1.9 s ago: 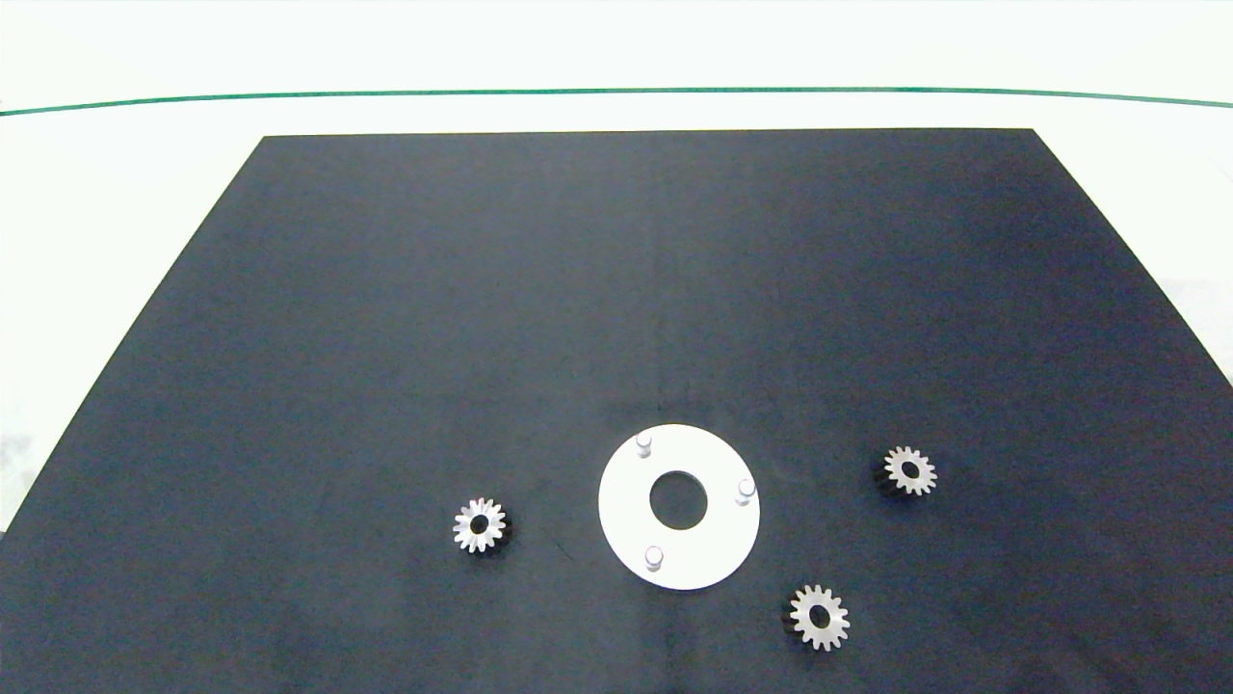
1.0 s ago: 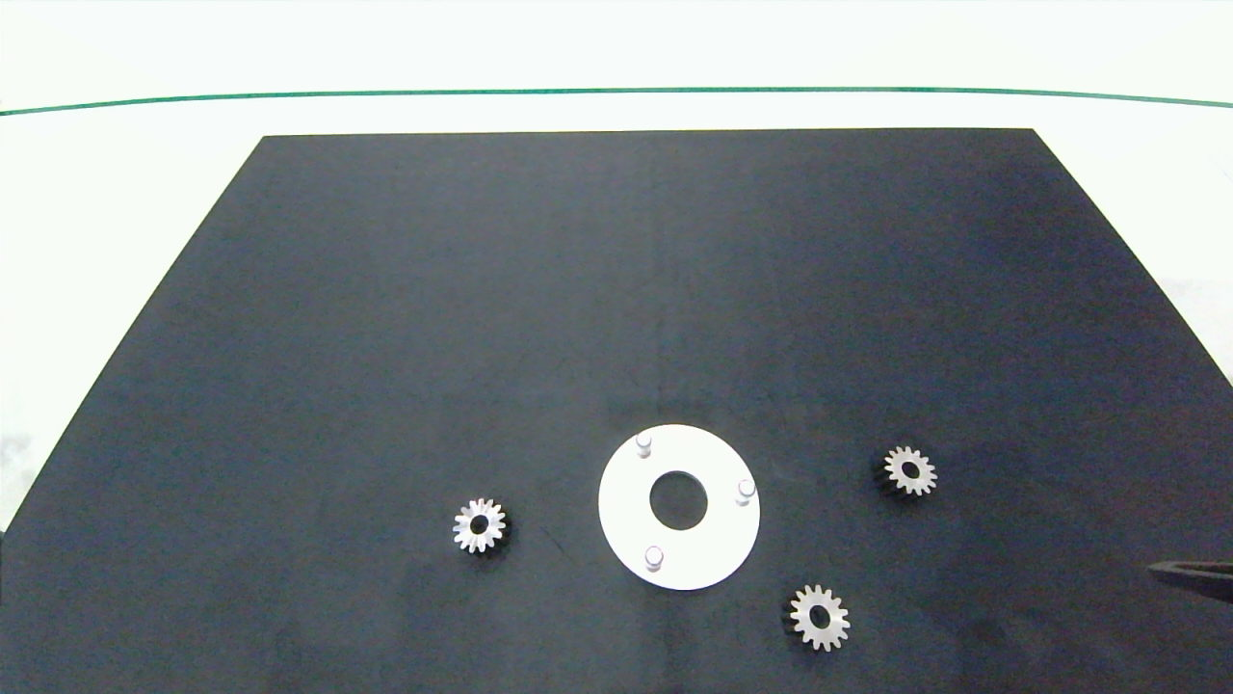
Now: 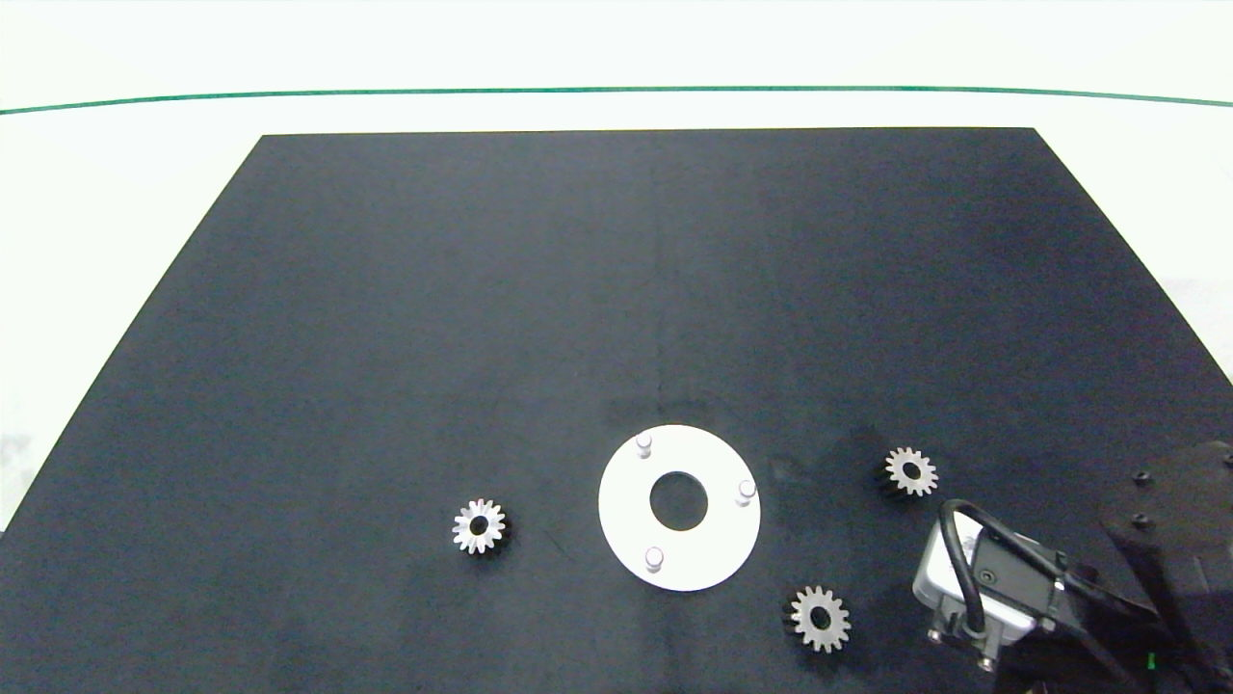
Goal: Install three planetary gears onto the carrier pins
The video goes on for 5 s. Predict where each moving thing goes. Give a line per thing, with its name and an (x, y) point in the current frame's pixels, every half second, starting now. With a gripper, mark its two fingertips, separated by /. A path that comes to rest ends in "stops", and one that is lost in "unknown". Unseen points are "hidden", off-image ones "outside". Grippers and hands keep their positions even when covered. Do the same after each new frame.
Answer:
small silver gear: (819, 619) (819, 619) (819, 619) (819, 619) (819, 619) (819, 621) (819, 625) (815, 619) (799, 601) (749, 581) (698, 560)
robot's right gripper: outside/(935, 573) (813, 689)/(863, 559) (793, 689)/(841, 566) (801, 675)/(842, 573) (802, 662)/(836, 581) (801, 650)/(827, 589) (799, 634)/(817, 593) (805, 628)/(815, 605) (787, 596)/(797, 577) (725, 552)/(736, 532) (688, 556)/(699, 535)

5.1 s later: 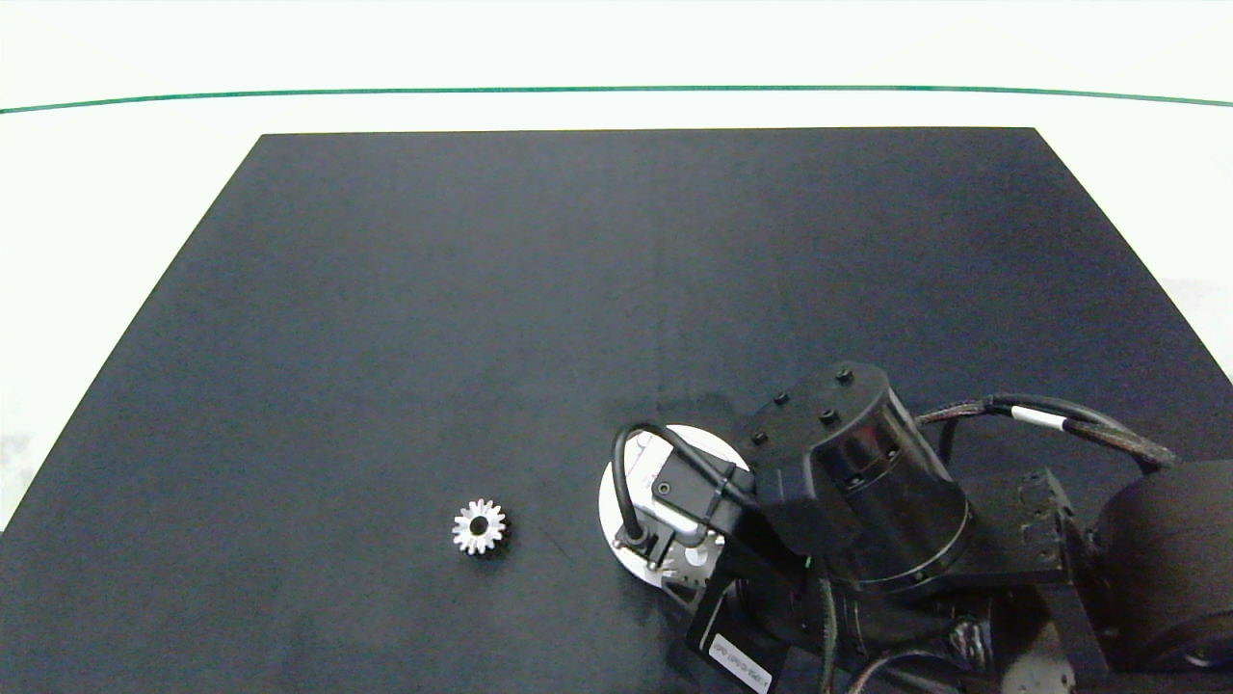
small silver gear: (692, 557) (666, 560) (654, 558) stops
robot's right gripper: (682, 556)/(693, 536) (659, 564)/(670, 544) (654, 563)/(665, 543) (644, 555)/(655, 536) (649, 557)/(659, 537) (647, 558)/(657, 539) (621, 612)/(683, 495) (656, 557)/(729, 447) (930, 490)/(1034, 401) (1017, 566)/(1135, 496) (975, 555)/(1087, 506)

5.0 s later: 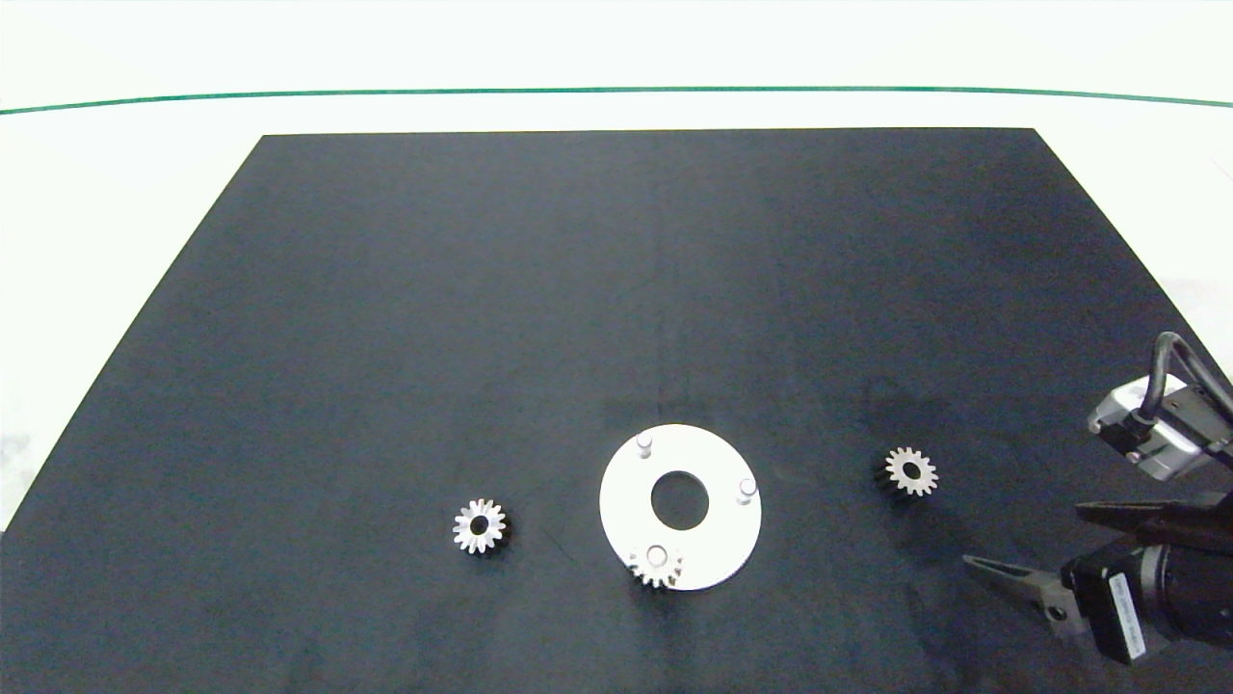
small silver gear: (909, 472) (909, 472) (909, 472) (909, 472) (909, 472) (909, 472) (911, 471) (890, 474) (866, 479) (842, 484) (798, 484)
robot's right gripper: (975, 555)/(1087, 506) (932, 505)/(1037, 465) (879, 496)/(973, 459) (870, 493)/(947, 463) (872, 485)/(936, 461) (877, 478)/(926, 460) (887, 474)/(921, 462) (895, 472)/(915, 465) (887, 471)/(905, 462) (831, 484)/(849, 470) (787, 484)/(804, 470)

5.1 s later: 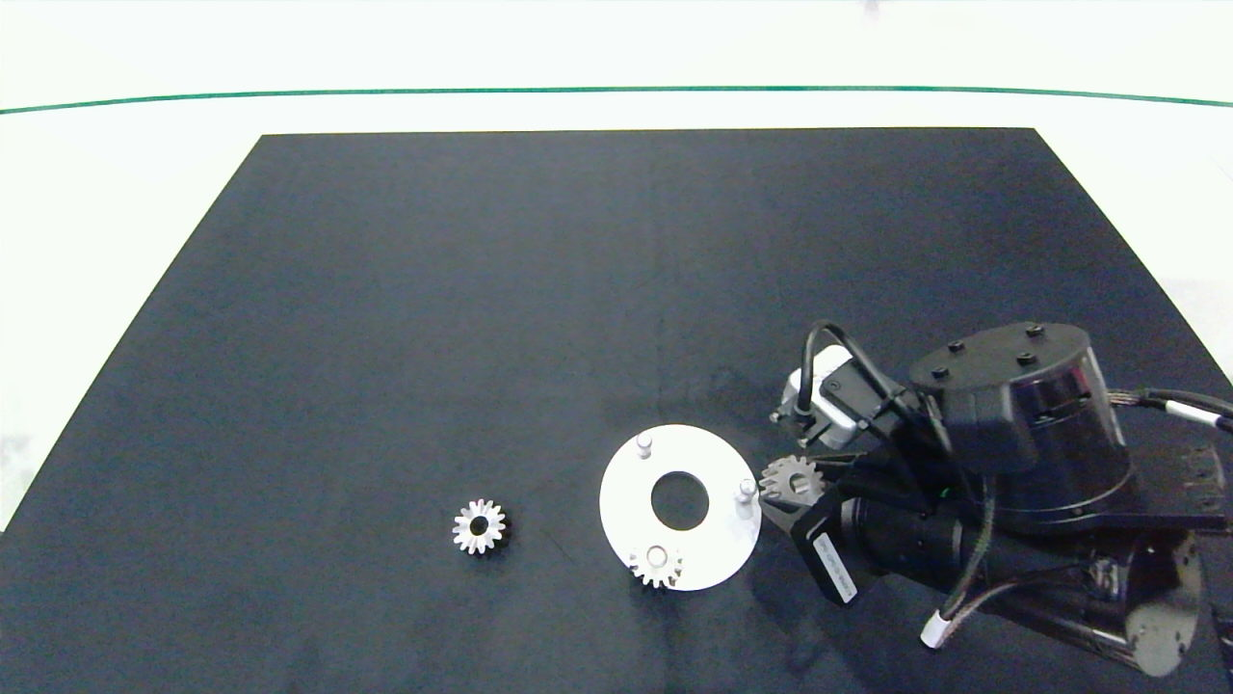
small silver gear: (792, 484) (765, 484) (756, 479) (753, 483) (750, 490) stops
robot's left gripper: outside outside outside outside outside outside outside outside (181, 576)/(287, 674) (285, 545)/(369, 643) (356, 531)/(432, 630)
robot's right gripper: (781, 484)/(798, 470) (752, 485)/(769, 471) (745, 480)/(762, 466) (744, 485)/(760, 471) (706, 521)/(790, 448) (709, 522)/(793, 450) (832, 515)/(932, 437) (1166, 603)/outside outside (1219, 591)/outside (1213, 588)/outside

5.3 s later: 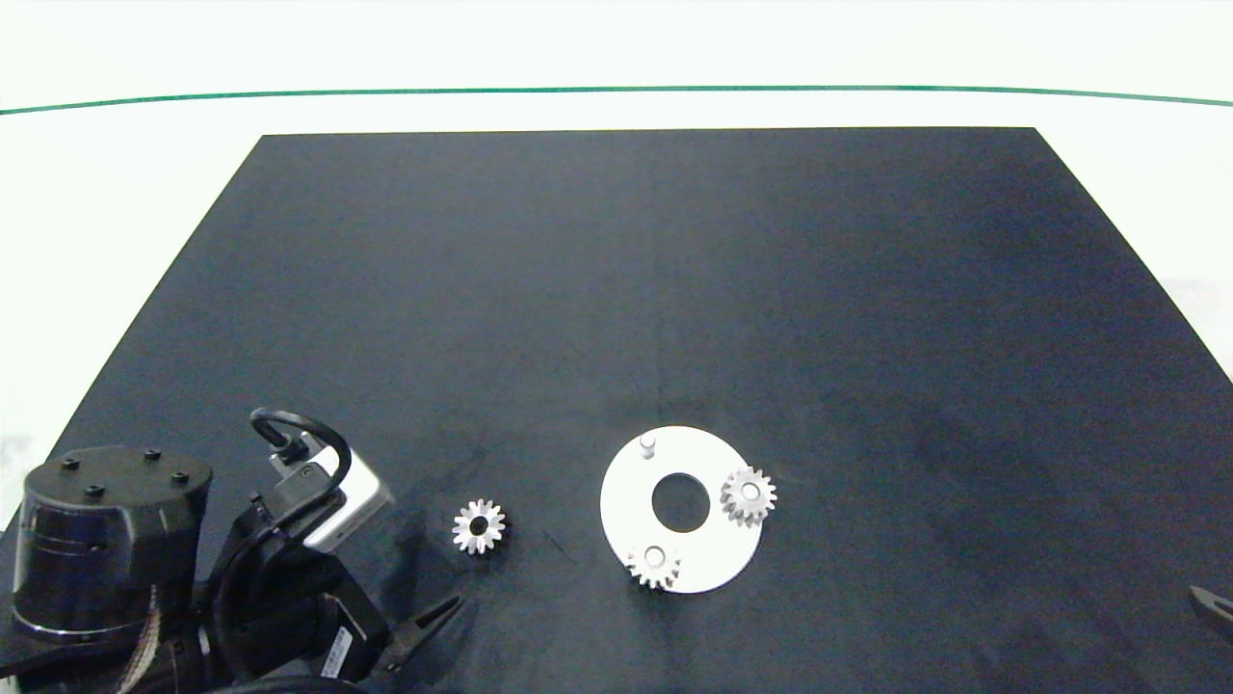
small silver gear: (480, 526) (480, 526) (480, 526) (480, 526) (480, 526) (480, 527) (481, 529) (482, 530) (484, 528) (509, 505) (560, 460)
robot's left gripper: (383, 511)/(458, 605) (412, 503)/(484, 593) (429, 503)/(494, 583) (446, 508)/(500, 574) (463, 507)/(506, 557) (468, 513)/(501, 551) (477, 524)/(499, 549) (485, 532)/(496, 546) (490, 538)/(491, 540) (497, 528)/(497, 528) (559, 477)/(559, 477)

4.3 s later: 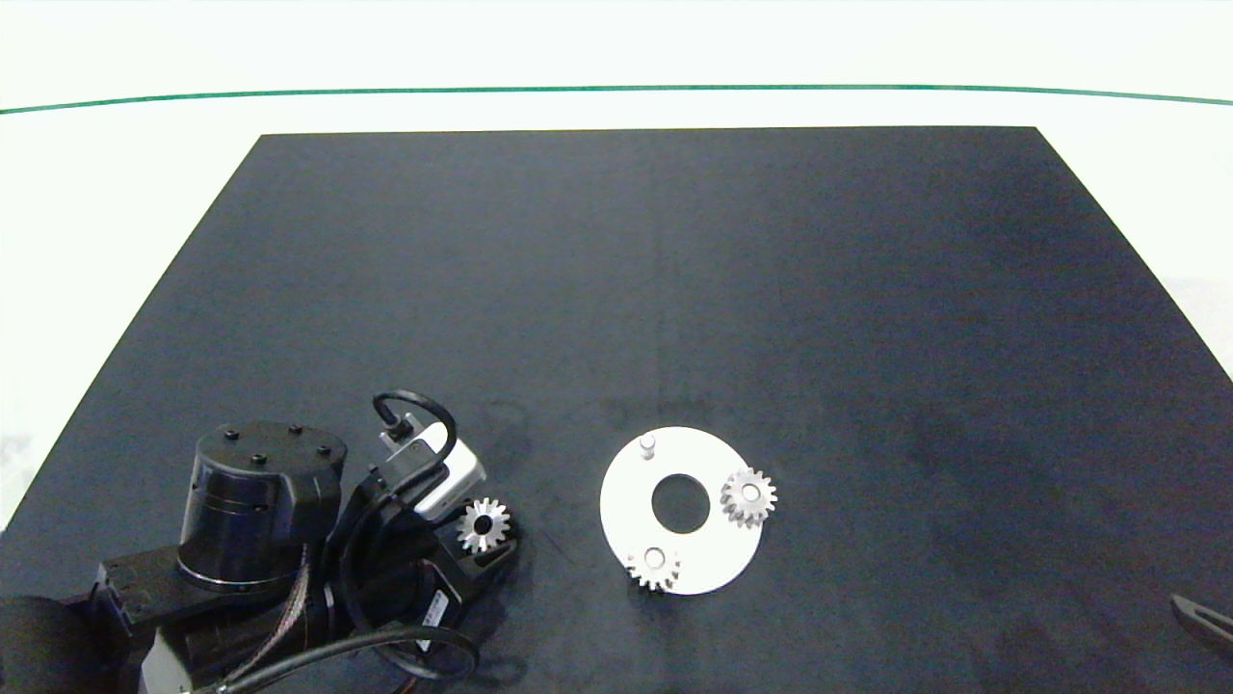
small silver gear: (485, 526) (536, 481) (587, 436) (627, 440) (654, 445) (671, 444) (671, 442) (664, 440) stops
robot's left gripper: (494, 534)/(494, 534) (529, 498)/(529, 498) (594, 446)/(594, 446) (635, 436)/(635, 436) (666, 444)/(666, 444) (679, 446)/(679, 446) (681, 443)/(681, 443) (678, 442)/(678, 442) (660, 436)/(660, 436) (657, 445)/(657, 445) (659, 446)/(659, 446)
robot's right gripper: (1193, 596)/outside (1197, 595)/outside (1219, 590)/outside (1231, 574)/outside stops

